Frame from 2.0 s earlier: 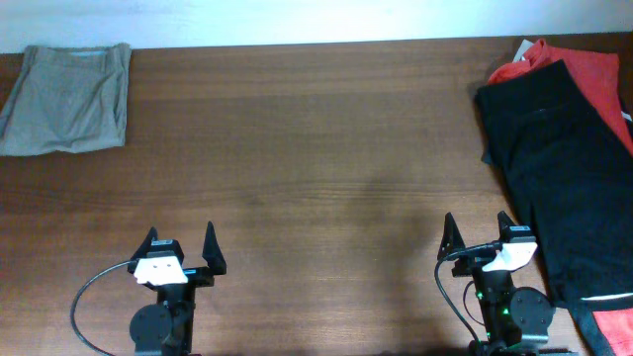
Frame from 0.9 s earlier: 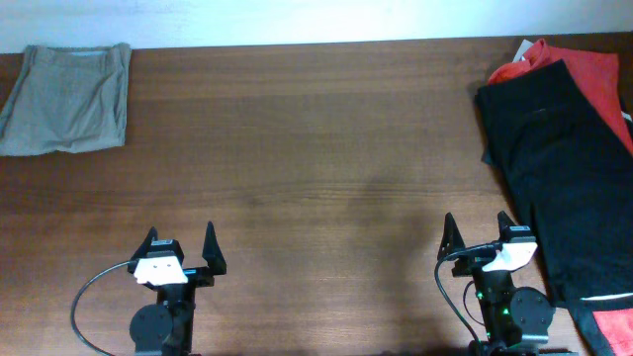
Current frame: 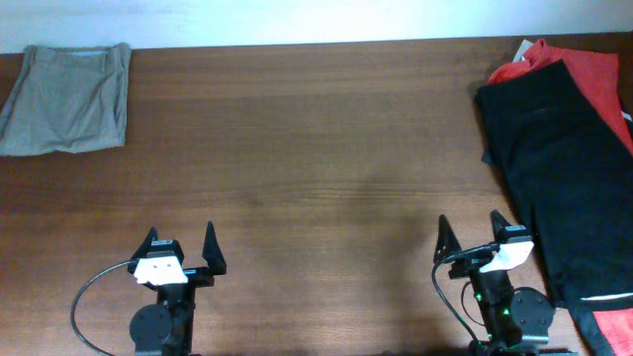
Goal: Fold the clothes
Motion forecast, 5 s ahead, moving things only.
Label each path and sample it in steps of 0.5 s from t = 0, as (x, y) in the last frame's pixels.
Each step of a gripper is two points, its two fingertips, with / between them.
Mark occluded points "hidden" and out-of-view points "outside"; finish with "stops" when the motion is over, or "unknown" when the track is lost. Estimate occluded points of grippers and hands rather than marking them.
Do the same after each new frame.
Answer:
black shorts: (573, 183) (573, 183) (573, 183) (573, 183) (519, 184) (385, 185) (318, 190) (309, 193) stops
left gripper: (153, 227)/(210, 222) (153, 226)/(210, 221) (153, 227)/(210, 221) (153, 227)/(211, 222) (153, 227)/(211, 222) (153, 227)/(211, 222) (153, 227)/(211, 222) (153, 227)/(211, 222) (153, 227)/(211, 222) (162, 223)/(218, 225) (178, 160)/(193, 178)
right gripper: (442, 215)/(494, 210) (434, 182)/(481, 164) (453, 147)/(486, 142) (470, 127)/(487, 127) (418, 137)/(425, 138) (266, 178)/(273, 182) (340, 158)/(361, 167) (420, 153)/(439, 172) (405, 174)/(416, 183) (403, 134)/(427, 152) (518, 97)/(542, 123)

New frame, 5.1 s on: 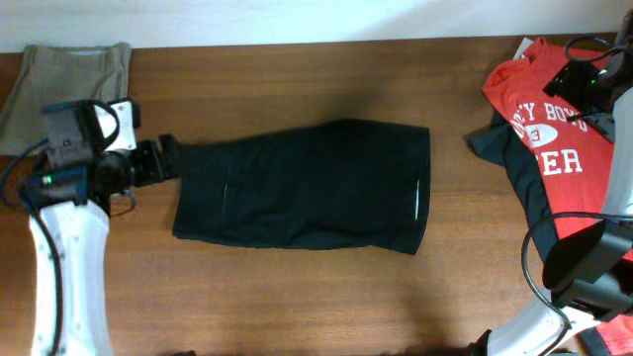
black shorts: (310, 188) (298, 186) (255, 178) (212, 167) (225, 167) (238, 167) (239, 168) (239, 168) (239, 168) (241, 168) (208, 136)
left gripper: (182, 144)/(186, 166) (175, 163)/(175, 180) (143, 151)/(143, 164) (122, 136)/(121, 145) (187, 143)/(184, 151) (253, 151)/(247, 156) (271, 150)/(253, 170) (210, 112)/(204, 136) (183, 131)/(183, 152) (186, 154)/(185, 167) (162, 121)/(161, 129)

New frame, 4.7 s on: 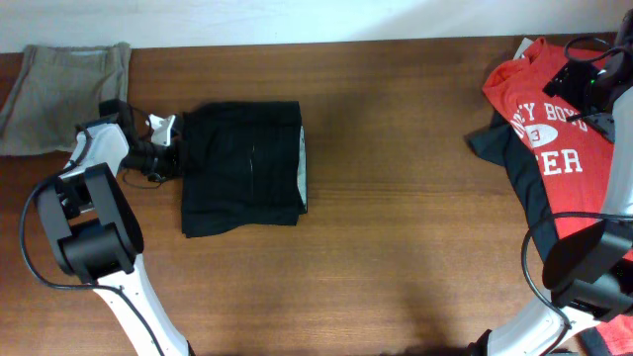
black shorts: (242, 167) (185, 116) (99, 71) (82, 69) (84, 87) (79, 97) (76, 102) stops
left gripper: (188, 155)/(187, 163) (145, 99)/(143, 107) (87, 67)/(86, 76) (65, 67)/(65, 76) (76, 99)/(74, 110) (83, 76)/(89, 100) (87, 63)/(101, 98) (87, 78)/(107, 121) (87, 92)/(113, 143) stops
right gripper: (547, 90)/(570, 118) (547, 90)/(570, 118) (547, 90)/(570, 118) (547, 90)/(570, 118) (547, 90)/(570, 118) (547, 90)/(570, 118) (539, 109)/(557, 124) (519, 156)/(525, 138) (498, 203)/(493, 153) (454, 208)/(511, 204) (448, 211)/(502, 209)

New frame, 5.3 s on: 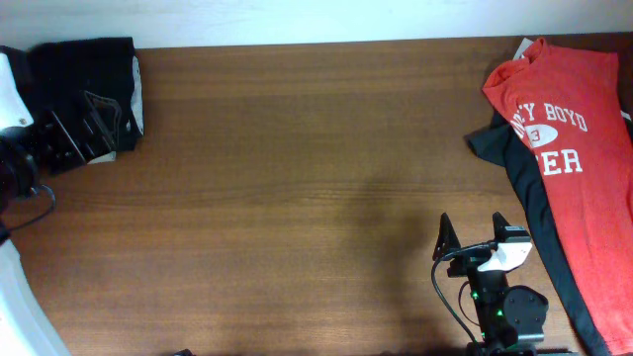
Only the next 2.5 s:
left gripper: (87, 92)/(113, 143) (107, 115)/(127, 164) (186, 208)/(194, 244) (177, 220)/(231, 229) (164, 224)/(220, 225) (151, 227)/(209, 222)

